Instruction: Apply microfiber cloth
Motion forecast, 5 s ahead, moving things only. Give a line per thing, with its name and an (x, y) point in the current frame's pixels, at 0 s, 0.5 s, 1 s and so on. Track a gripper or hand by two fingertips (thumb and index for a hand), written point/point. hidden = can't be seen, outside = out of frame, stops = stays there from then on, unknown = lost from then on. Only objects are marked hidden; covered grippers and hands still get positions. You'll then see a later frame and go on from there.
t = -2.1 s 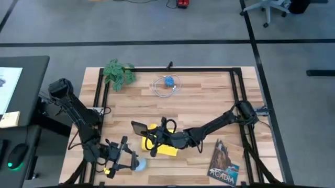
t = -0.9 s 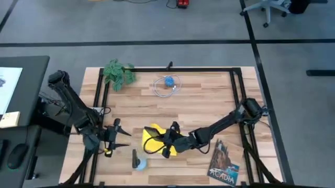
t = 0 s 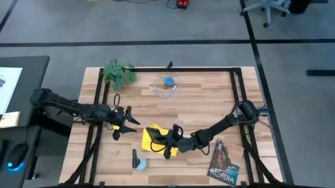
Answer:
black smartphone: (154, 134) (158, 134) (160, 134) (160, 136) (159, 135) (159, 134) (157, 133) (154, 129) (150, 124) stops
yellow microfiber cloth: (160, 141) (160, 141) (160, 141) (160, 141) (160, 141) (160, 141) (160, 140) (159, 139) (159, 139) (162, 140) (171, 140)
left gripper: (141, 124)/(138, 131) (148, 128)/(145, 134) (153, 130)/(151, 137) (157, 132)/(155, 139) (162, 133)/(159, 140) (161, 135)/(159, 139) (159, 135)/(158, 139) (155, 133)/(154, 136) (149, 129)/(148, 132) stops
right gripper: (156, 137)/(155, 139) (159, 136)/(158, 138) (161, 136)/(160, 139) (160, 137)/(159, 140) (159, 136)/(158, 139) (161, 135)/(158, 140) (166, 136)/(162, 144) (164, 137)/(161, 146) (157, 137)/(155, 146) (160, 139)/(158, 144) (171, 138)/(170, 140)

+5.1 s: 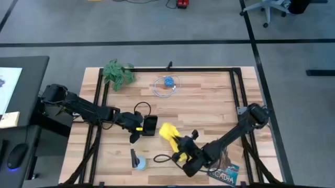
black smartphone: (150, 126) (152, 130) (154, 128) (156, 126) (157, 125) (158, 123) (158, 119) (158, 121) (158, 124) stops
yellow microfiber cloth: (173, 140) (156, 125) (156, 128) (157, 129) (163, 134) (167, 142) (164, 138) (170, 132) (175, 129) (170, 130) (165, 130)
left gripper: (148, 131)/(147, 133) (152, 134)/(151, 137) (154, 133)/(153, 135) (155, 131)/(154, 134) (156, 130)/(155, 132) (158, 128)/(157, 131) (159, 126)/(158, 129) (159, 127)/(158, 130) (159, 130)/(158, 133) stops
right gripper: (174, 137)/(173, 139) (159, 127)/(158, 130) (158, 131)/(156, 134) (157, 131)/(155, 133) (162, 135)/(160, 137) (166, 144)/(164, 146) (164, 136)/(161, 138) (170, 129)/(168, 131) (176, 128)/(174, 130) (169, 130)/(166, 132) (161, 130)/(159, 132)

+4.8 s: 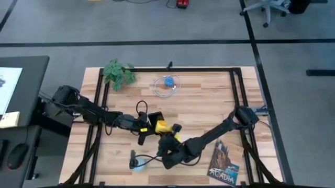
black smartphone: (158, 123) (158, 125) (158, 126) (158, 127) (158, 127) (157, 130) (159, 131) (163, 132) (167, 134) (169, 134) (170, 134)
yellow microfiber cloth: (166, 130) (163, 129) (165, 131) (172, 133) (170, 144) (175, 149) stops
blue spray bottle: (137, 162) (138, 163) (138, 163) (138, 163) (138, 163) (138, 163) (138, 163) (138, 163) (138, 164) (141, 166) (143, 167)
left gripper: (159, 130)/(158, 133) (158, 131)/(157, 135) (158, 133)/(157, 136) (158, 133)/(157, 136) (158, 133)/(157, 136) (158, 135)/(157, 138) (159, 134)/(157, 139) (159, 135)/(156, 142) (158, 141)/(155, 147) (165, 143)/(162, 148) (169, 142)/(167, 145)
right gripper: (163, 131)/(160, 132) (159, 129)/(156, 131) (161, 131)/(158, 133) (166, 134)/(164, 136) (164, 138)/(162, 140) (167, 128)/(163, 138) (163, 129)/(160, 136) (162, 131)/(161, 135) (167, 134)/(166, 137) (169, 135)/(168, 137) (170, 134)/(169, 137)

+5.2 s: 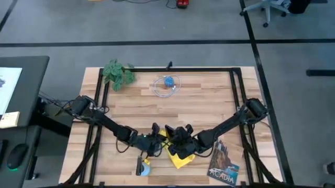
black smartphone: (171, 134) (171, 134) (171, 133) (171, 131) (171, 132) (171, 132) (172, 132) (174, 134) (169, 139) (169, 139) (174, 143)
yellow microfiber cloth: (176, 150) (177, 150) (178, 149) (178, 145) (176, 144) (172, 141) (168, 138) (168, 146) (168, 148) (166, 146) (166, 146)
blue spray bottle: (143, 167) (147, 170) (150, 172) (150, 172) (150, 172) (150, 172) (150, 172) (148, 171) stops
left gripper: (169, 140)/(167, 144) (171, 142)/(169, 145) (173, 141)/(172, 144) (176, 138)/(175, 142) (174, 138)/(173, 142) (171, 137)/(170, 140) (170, 135)/(169, 138) (162, 142)/(161, 145) (157, 144)/(156, 148) (157, 142)/(152, 150) (152, 141)/(147, 150)
right gripper: (171, 134)/(169, 137) (171, 134)/(169, 137) (171, 133)/(170, 136) (171, 132)/(170, 134) (171, 132)/(169, 135) (171, 133)/(170, 135) (172, 132)/(170, 135) (173, 134)/(172, 137) (168, 139)/(167, 141) (168, 139)/(167, 142) (173, 143)/(172, 145)

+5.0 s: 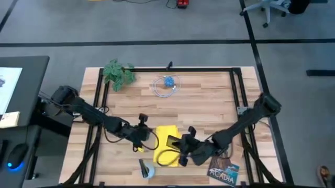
black smartphone: (174, 143) (170, 137) (161, 128) (160, 126) (160, 125) (158, 119) (155, 114) (157, 113) stops
yellow microfiber cloth: (166, 146) (167, 146) (167, 146) (167, 146) (167, 146) (167, 146) (167, 145) (164, 136) (161, 131) (160, 129) (165, 127)
left gripper: (152, 141)/(147, 150) (149, 126)/(147, 129) (151, 125)/(150, 130) (159, 124)/(157, 131) (160, 125)/(158, 130) (158, 123)/(157, 125) (155, 118)/(155, 120) (158, 117)/(158, 120) stops
right gripper: (173, 143)/(172, 145) (169, 137)/(168, 140) (160, 128)/(159, 131) (158, 126)/(157, 128) (163, 127)/(162, 134) (164, 132)/(163, 141) (161, 141)/(160, 146) (161, 130)/(159, 133) (161, 124)/(159, 126) (159, 123)/(157, 126) (164, 122)/(162, 124)
human hand: outside outside outside (305, 68)/(307, 74) (234, 52)/(237, 59) (166, 42)/(170, 48) (124, 45)/(128, 51) (53, 40)/(57, 45) (6, 37)/(11, 42) outside outside

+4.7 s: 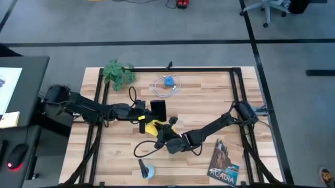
black smartphone: (159, 111) (158, 111) (158, 112) (158, 113) (158, 112) (158, 111) (159, 114) (159, 118) stops
yellow microfiber cloth: (158, 128) (162, 128) (161, 128) (166, 126) (165, 124) (164, 123) (163, 123) (162, 122) (161, 119) (168, 122) (171, 123)
left gripper: (159, 116)/(159, 119) (159, 116)/(159, 118) (159, 117)/(159, 120) (159, 118)/(159, 121) (159, 117)/(158, 120) (159, 116)/(158, 119) (159, 119)/(158, 121) (159, 122)/(158, 125) stops
right gripper: (157, 123)/(154, 125) (161, 122)/(159, 124) (159, 124)/(157, 126) (163, 124)/(161, 127) (163, 122)/(161, 124) (163, 120)/(161, 122) (161, 119)/(159, 121) (157, 120)/(154, 122) (158, 115)/(156, 117) (164, 119)/(162, 121) (168, 122)/(166, 124)

